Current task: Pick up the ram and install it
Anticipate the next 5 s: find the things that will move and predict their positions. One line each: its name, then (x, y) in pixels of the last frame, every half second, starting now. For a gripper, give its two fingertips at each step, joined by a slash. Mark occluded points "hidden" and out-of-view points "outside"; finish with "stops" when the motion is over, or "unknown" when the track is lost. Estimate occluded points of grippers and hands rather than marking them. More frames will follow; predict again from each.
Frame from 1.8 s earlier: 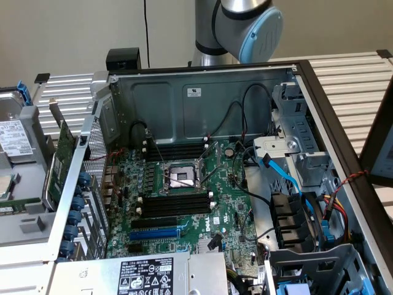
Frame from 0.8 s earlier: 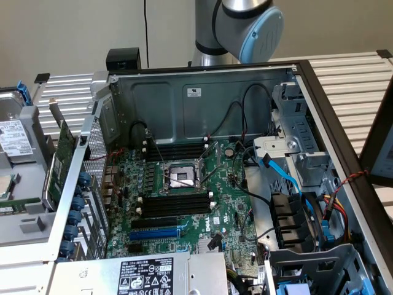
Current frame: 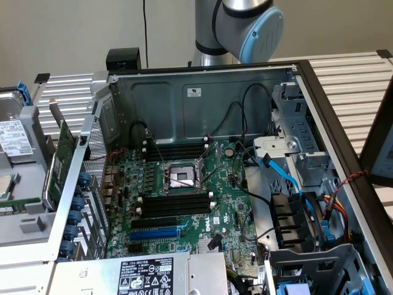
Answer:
green RAM stick: hidden hidden hidden (0, 92) (0, 74) (0, 63) (0, 56) (12, 56) (28, 60) (49, 65) (68, 71)
black two-finger gripper: outside outside outside outside outside outside (1, 51)/(2, 49) (18, 52)/(20, 50) (37, 56)/(38, 53) (57, 61)/(58, 59) (76, 66)/(78, 64)

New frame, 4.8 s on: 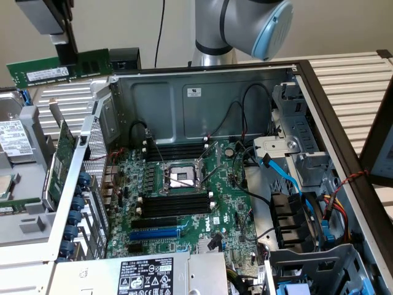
green RAM stick: (61, 69) (79, 73) (96, 76) (112, 76) (126, 77) (138, 82) (148, 91) (154, 94) (157, 97) (158, 100) (159, 104)
black two-finger gripper: (69, 65)/(70, 62) (88, 69)/(89, 67) (106, 72)/(107, 70) (122, 72)/(122, 70) (135, 74)/(136, 72) (147, 79)/(147, 77) (156, 88)/(157, 86) (162, 92)/(162, 89) (165, 95)/(166, 92) (167, 98)/(167, 96) (168, 102)/(168, 99)

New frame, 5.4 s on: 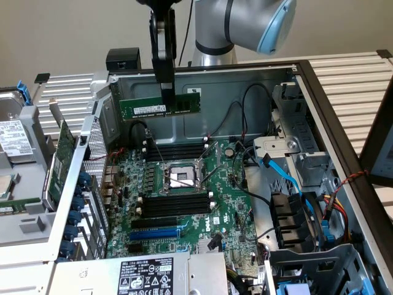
green RAM stick: (160, 106) (163, 112) (165, 116) (166, 119) (166, 123) (166, 127) (167, 131) (167, 135) (167, 139) (167, 142) (167, 146)
black two-finger gripper: (169, 104)/(169, 102) (172, 110)/(172, 108) (173, 114)/(173, 112) (174, 117)/(174, 114) (174, 121)/(174, 118) (174, 125)/(174, 122) (175, 129)/(175, 126) (175, 132)/(175, 130) (175, 136)/(175, 134) (175, 140)/(175, 138) (175, 144)/(175, 142)

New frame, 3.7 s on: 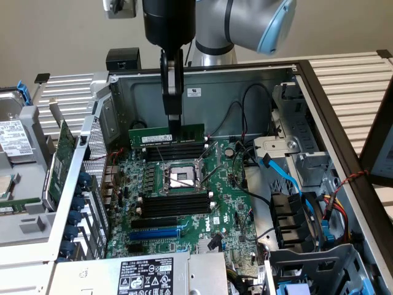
green RAM stick: (167, 136) (167, 140) (167, 144) (168, 148) (168, 151) (169, 154) (169, 157) (170, 161) (171, 166) (172, 170) (172, 175)
black two-finger gripper: (175, 134)/(175, 132) (175, 138)/(175, 136) (175, 142)/(175, 140) (175, 146)/(175, 144) (176, 150)/(176, 147) (176, 153)/(176, 151) (177, 157)/(177, 154) (177, 161)/(177, 158) (178, 165)/(178, 163) (178, 169)/(178, 167) (179, 174)/(179, 172)

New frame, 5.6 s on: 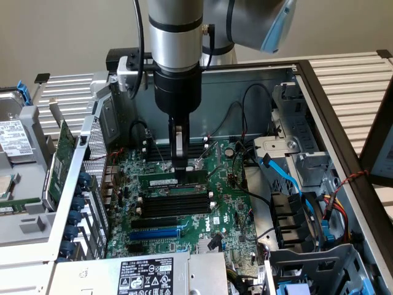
green RAM stick: (173, 180) (174, 183) (174, 186) (174, 187) (175, 190) (175, 192) (175, 194) (175, 195) stops
black two-finger gripper: (181, 179)/(181, 176) (181, 182)/(181, 179) (181, 184)/(181, 182) (182, 186)/(182, 184) (182, 188)/(182, 186) (182, 190)/(182, 188) (182, 192)/(182, 190) (182, 194)/(182, 191) stops

